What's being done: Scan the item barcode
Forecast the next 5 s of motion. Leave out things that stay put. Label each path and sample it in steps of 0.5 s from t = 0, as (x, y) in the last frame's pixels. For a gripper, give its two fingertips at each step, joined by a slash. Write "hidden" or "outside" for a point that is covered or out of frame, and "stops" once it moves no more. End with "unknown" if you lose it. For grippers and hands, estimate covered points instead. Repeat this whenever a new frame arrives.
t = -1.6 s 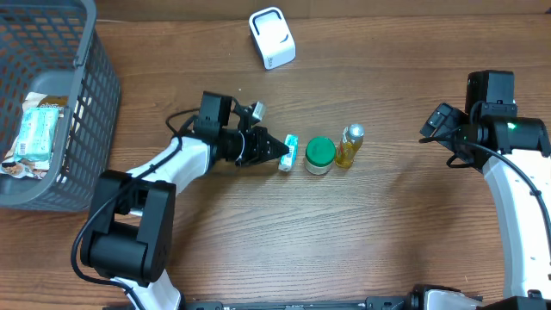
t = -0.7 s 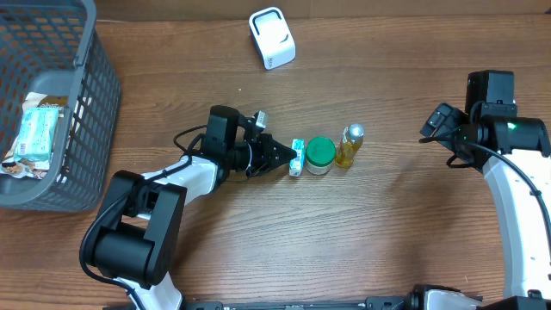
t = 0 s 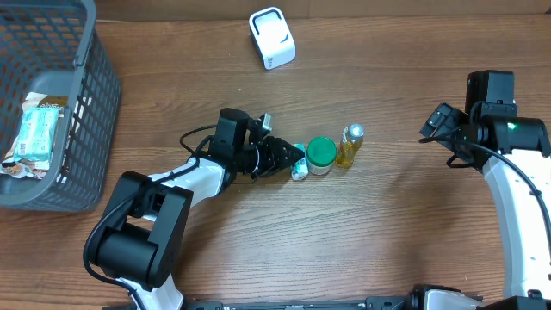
robot's left gripper: (295, 161)/(302, 157) (293, 162)/(303, 156) (258, 152)/(275, 146) (158, 58)/(206, 58) (39, 38)/(105, 33) outside/(5, 63) outside/(44, 117) (16, 139)/(62, 132) (16, 135)/(62, 133) (17, 144)/(62, 140) (37, 146)/(55, 145)

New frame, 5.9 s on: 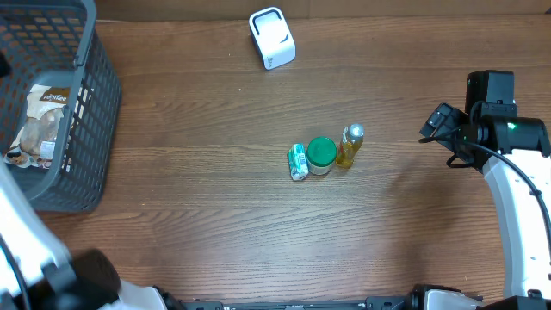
flat teal wipes packet: hidden hidden (110, 33) (243, 123) hidden (269, 177) (268, 177) (267, 178) stops
robot's left gripper: outside (1, 73)/(15, 66) (124, 75)/(137, 72) (238, 142)/(247, 140) (263, 180)/(270, 177) (245, 184)/(277, 176) (257, 174)/(273, 171) (253, 187)/(269, 185) (253, 172)/(270, 169) (255, 183)/(265, 182) (253, 187)/(265, 185)

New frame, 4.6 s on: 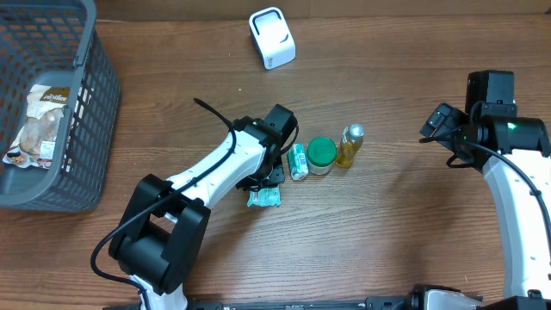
robot's left gripper: (253, 185)/(264, 184) (252, 187)/(265, 185) (252, 181)/(271, 181) (249, 194)/(267, 193) (251, 183)/(270, 184) (253, 187)/(268, 187) (249, 191)/(268, 192) (238, 133)/(259, 133) outside/(57, 14) outside/(0, 90) (18, 144)/(62, 129)

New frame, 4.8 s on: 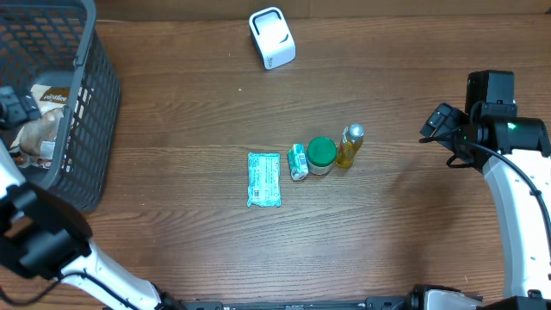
brown and beige snack pouch: (38, 127) (40, 119) (43, 116) (90, 113) (136, 109) (182, 105) (214, 146) (231, 169) (225, 178) stops
robot's left gripper: outside/(34, 113) (33, 153)/(74, 140) (52, 147)/(61, 143) outside (93, 112)/(97, 106) (186, 141)/(191, 137) (226, 181)/(231, 178) (223, 193)/(227, 190) (199, 189)/(230, 176) (206, 180)/(226, 176) (213, 194)/(220, 194)

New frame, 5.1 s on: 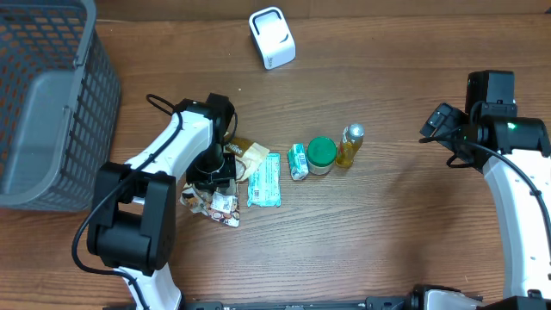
flat teal wipes packet: (264, 180) (264, 180) (264, 180) (264, 180) (265, 179) (265, 178) (266, 178) (266, 178) (260, 173) (253, 167) (251, 164)
brown and beige snack pouch: (223, 181) (208, 159) stops
robot's left gripper: (213, 190)/(220, 189) (196, 169)/(210, 164) (215, 166)/(229, 164) (248, 184)/(266, 184) (253, 182)/(270, 180) (255, 177)/(266, 176) (255, 180)/(266, 180) (258, 169)/(269, 170) (259, 177)/(261, 177) (242, 162)/(244, 162) (246, 138)/(251, 138)

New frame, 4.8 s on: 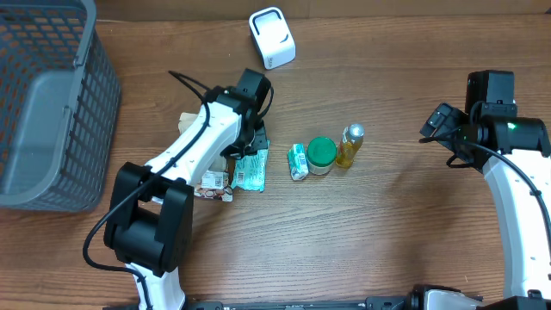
robot's left gripper: (245, 150)/(247, 150) (227, 132)/(267, 130) (221, 131)/(262, 130) (215, 128)/(256, 127) (213, 127)/(255, 127) (213, 127)/(255, 127) (213, 127)/(255, 127) (213, 127)/(255, 127) (213, 127)/(255, 127) (207, 120)/(249, 118) (160, 97)/(204, 85)
robot's right gripper: (433, 126)/(473, 153) (433, 126)/(473, 153) (433, 126)/(473, 153) (433, 126)/(473, 153) (433, 126)/(473, 153) (433, 126)/(473, 153) (433, 126)/(473, 153) (434, 123)/(474, 150) (420, 118)/(454, 144) (386, 126)/(423, 143) (350, 120)/(391, 129)

